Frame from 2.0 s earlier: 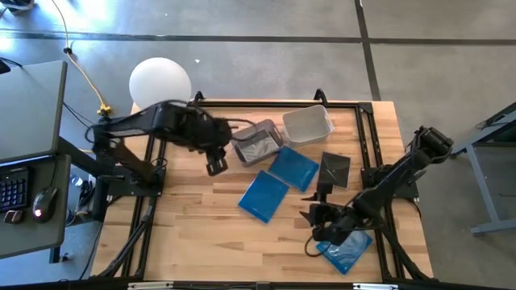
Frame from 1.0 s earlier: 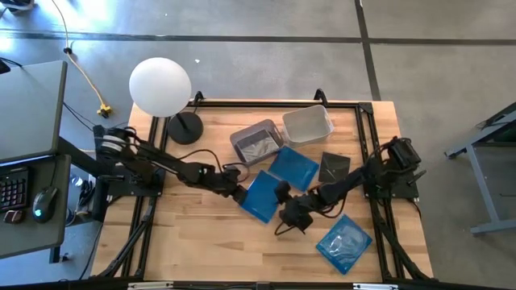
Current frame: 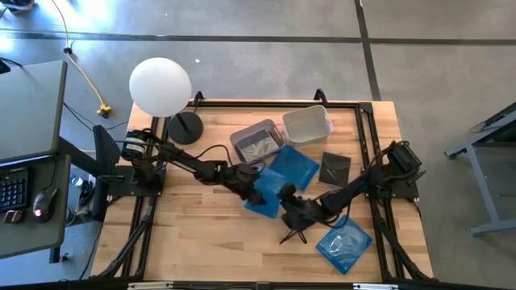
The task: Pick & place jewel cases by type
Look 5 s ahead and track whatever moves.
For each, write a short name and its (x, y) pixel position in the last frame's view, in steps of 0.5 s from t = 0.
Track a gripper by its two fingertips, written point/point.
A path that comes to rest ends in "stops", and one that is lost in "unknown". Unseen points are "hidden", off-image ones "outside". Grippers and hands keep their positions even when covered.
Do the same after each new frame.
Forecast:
blue wrapped case: (266, 193) (280, 194) (295, 157) (304, 117) (307, 110) (307, 118) (308, 126) stops
blue wrapped case: (293, 168) (293, 168) (293, 168) (293, 168) (293, 168) (293, 168) (293, 168) (292, 176) (289, 188) (287, 200) (284, 213)
robot's left gripper: (264, 202)/(267, 205) (269, 203)/(269, 203) (289, 163)/(289, 164) (294, 116)/(294, 117) (294, 117)/(294, 118) (292, 113)/(295, 119) (302, 119)/(305, 129) (282, 117)/(285, 128) (262, 127)/(265, 137) (255, 155)/(258, 165) (250, 201)/(249, 212)
robot's right gripper: (280, 202)/(276, 196) (291, 214)/(290, 208) (304, 222)/(307, 214) (309, 218)/(311, 207) (313, 218)/(314, 208) (313, 218)/(314, 208) (312, 213)/(313, 203) (298, 190)/(301, 180) (293, 187)/(295, 178) (290, 228)/(289, 221) (291, 222)/(290, 216)

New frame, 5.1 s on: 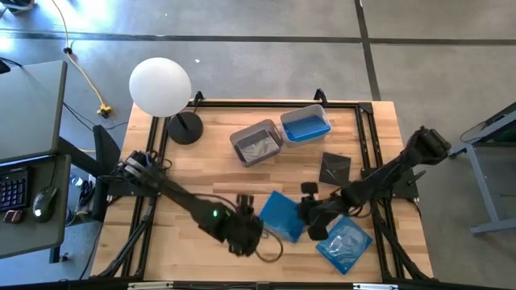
blue wrapped case: (284, 216) (285, 216) (287, 215) (287, 214) (287, 214) (288, 214) (286, 215) (283, 216) (283, 221) (280, 223) (287, 191)
robot's left gripper: (256, 214)/(254, 224) (273, 219)/(270, 228) (274, 213)/(271, 222) (273, 216)/(270, 225) (273, 216)/(269, 224) (273, 217)/(269, 224) (280, 211)/(276, 218) (281, 203)/(278, 209) (278, 209)/(277, 211) (270, 227)/(270, 228) (286, 185)/(286, 185)
robot's right gripper: (295, 218)/(294, 212) (301, 210)/(300, 205) (301, 202)/(300, 197) (299, 197)/(299, 193) (300, 198)/(300, 193) (296, 203)/(298, 195) (293, 210)/(294, 203) (297, 218)/(296, 211) (296, 216)/(295, 208) (299, 210)/(296, 201) (317, 223)/(313, 213)

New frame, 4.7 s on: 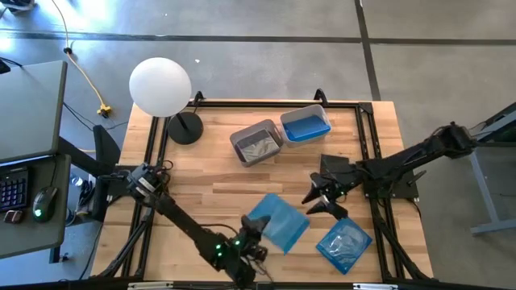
blue wrapped case: (278, 223) (293, 170) (307, 118) (306, 126) stops
blue wrapped case: (343, 244) (343, 244) (343, 244) (343, 244) (343, 244) (343, 244) (343, 244) (343, 244) (336, 240) (305, 223) (299, 221)
robot's left gripper: (270, 216)/(270, 216) (299, 163)/(299, 163) (297, 121)/(297, 121) (293, 123)/(294, 124) (292, 114)/(295, 122) (311, 127)/(314, 137) (279, 115)/(283, 126) (257, 126)/(261, 136) (258, 128)/(262, 138) (255, 130)/(259, 139) (252, 142)/(255, 152)
robot's right gripper: (306, 214)/(302, 205) (323, 219)/(322, 208) (329, 221)/(329, 210) (329, 221)/(329, 210) (329, 220)/(328, 209) (329, 221)/(328, 210) (322, 239)/(318, 228) (334, 255)/(329, 243) (332, 249)/(327, 237) (284, 217)/(282, 206) (289, 232)/(284, 220)

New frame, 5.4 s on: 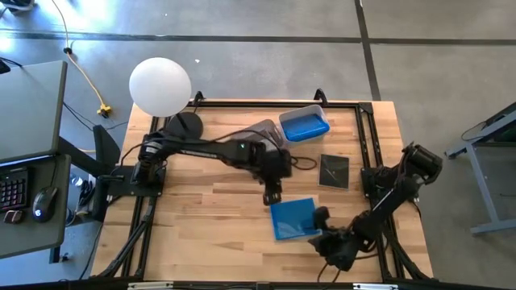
blue wrapped case: (294, 219) (296, 220) (298, 221) (302, 221) (309, 225) (312, 215) (307, 171) (306, 127) (306, 127) (309, 133) (309, 133)
robot's left gripper: (280, 182)/(281, 191) (284, 197)/(286, 204) (284, 208)/(287, 214) (285, 218)/(288, 223) (289, 219)/(292, 223) (293, 196)/(295, 201) (285, 175)/(282, 183) (281, 171)/(280, 179) stops
robot's right gripper: (308, 240)/(305, 229) (309, 235)/(306, 224) (307, 229)/(304, 219) (305, 221)/(302, 212) (306, 221)/(306, 218) (312, 227)/(312, 226) (308, 163)/(309, 161) (314, 127)/(314, 126) (309, 129)/(309, 123) (317, 138)/(316, 131) (317, 160)/(318, 150)

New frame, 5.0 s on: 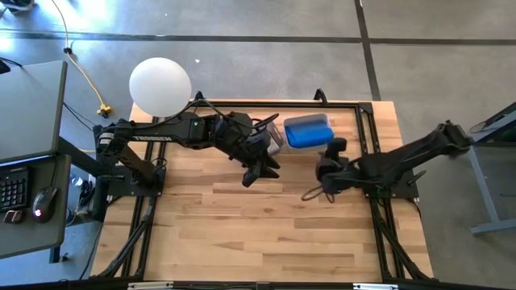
black jewel case: (334, 172) (334, 172) (334, 172) (334, 172) (318, 191) (298, 215) stops
robot's left gripper: (279, 169)/(279, 177) (280, 167)/(280, 175) (280, 170)/(279, 178) (279, 169)/(279, 178) (279, 169)/(279, 178) (278, 170)/(277, 178) (268, 211)/(267, 222) (259, 207)/(258, 216) (263, 213)/(262, 222) (274, 207)/(274, 216) (274, 205)/(273, 214)
robot's right gripper: (317, 160)/(318, 150) (307, 181)/(309, 171) (321, 174)/(327, 168) (322, 175)/(328, 169) (313, 194)/(315, 186) (297, 227)/(293, 218) (315, 208)/(313, 199) (324, 208)/(322, 198) (320, 213)/(318, 204) stops

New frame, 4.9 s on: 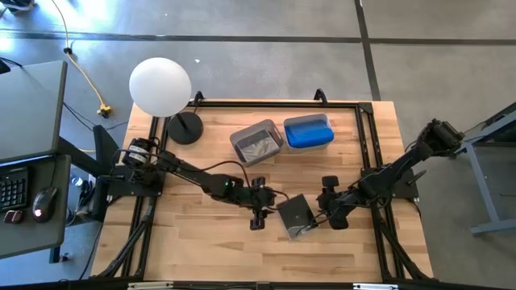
black jewel case: (297, 216) (297, 216) (299, 217) (301, 218) (306, 218) (306, 220) (303, 222) (287, 205) (268, 182) (262, 164) (258, 146)
robot's left gripper: (274, 204)/(274, 213) (274, 212)/(271, 221) (283, 215)/(277, 221) (293, 215)/(288, 220) (304, 215)/(298, 221) (305, 204)/(299, 210) (301, 212)/(299, 215) (291, 213)/(290, 214) (265, 191)/(265, 192) (257, 153)/(257, 153) (255, 143)/(256, 145)
robot's right gripper: (318, 211)/(317, 202) (317, 212)/(316, 202) (320, 213)/(318, 204) (317, 215)/(315, 207) (318, 217)/(315, 208) (315, 223)/(312, 214) (315, 220)/(312, 211) (315, 218)/(312, 209) (317, 211)/(314, 202) (318, 209)/(316, 200) (317, 207)/(316, 198)

